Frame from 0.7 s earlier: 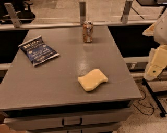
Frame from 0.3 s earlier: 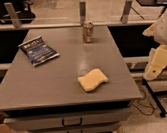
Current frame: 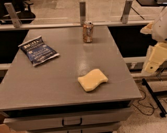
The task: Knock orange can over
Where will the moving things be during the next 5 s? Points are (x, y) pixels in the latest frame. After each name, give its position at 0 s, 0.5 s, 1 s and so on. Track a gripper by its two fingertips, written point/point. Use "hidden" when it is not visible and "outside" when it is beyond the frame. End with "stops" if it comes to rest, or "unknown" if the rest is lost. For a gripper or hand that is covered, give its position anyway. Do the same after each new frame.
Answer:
orange can: (88, 32) (88, 32) (88, 32) (88, 32) (88, 32) (88, 32) (88, 32) (88, 32) (87, 32) (83, 35) (77, 42)
robot gripper: (145, 74)/(141, 31) (131, 62)/(132, 25) (122, 54)/(126, 20) (118, 49)/(125, 16) (116, 44)/(126, 15) (107, 42)/(118, 17) (98, 41)/(109, 19) (91, 40)/(99, 22) (86, 42)/(93, 23) (81, 43)/(85, 23) (81, 42)/(80, 21)

